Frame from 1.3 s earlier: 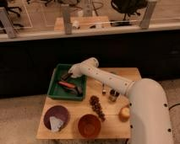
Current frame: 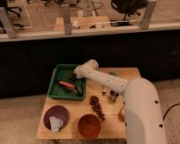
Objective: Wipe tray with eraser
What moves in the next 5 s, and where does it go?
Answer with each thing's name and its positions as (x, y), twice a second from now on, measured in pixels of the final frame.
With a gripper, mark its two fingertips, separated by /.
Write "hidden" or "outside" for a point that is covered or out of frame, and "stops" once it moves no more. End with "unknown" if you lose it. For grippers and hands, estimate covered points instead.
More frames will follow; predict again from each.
black eraser: (71, 77) (70, 75) (69, 76) (68, 78) (71, 79) (73, 77) (68, 75) (66, 77) (69, 79) (73, 78) (71, 75)
robot's right gripper: (76, 76)/(74, 73) (75, 75)/(73, 72) (70, 75)/(68, 72) (71, 76)/(69, 73) (76, 77)/(74, 74) (77, 75)/(76, 72) (72, 74)/(70, 71) (70, 76)/(68, 73) (74, 77)/(72, 74) (78, 76)/(76, 73) (75, 74)/(73, 71)

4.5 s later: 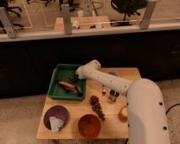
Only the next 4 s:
black eraser: (73, 78) (71, 75) (66, 75) (65, 78) (69, 78) (72, 77) (67, 76) (65, 78) (68, 79)
robot's right gripper: (78, 76)/(76, 73) (75, 74)/(73, 71) (69, 74)/(67, 71) (70, 77)/(67, 74) (76, 78)/(74, 75) (77, 75)/(75, 72) (72, 74)/(70, 71) (68, 77)/(66, 74) (74, 78)/(72, 75)

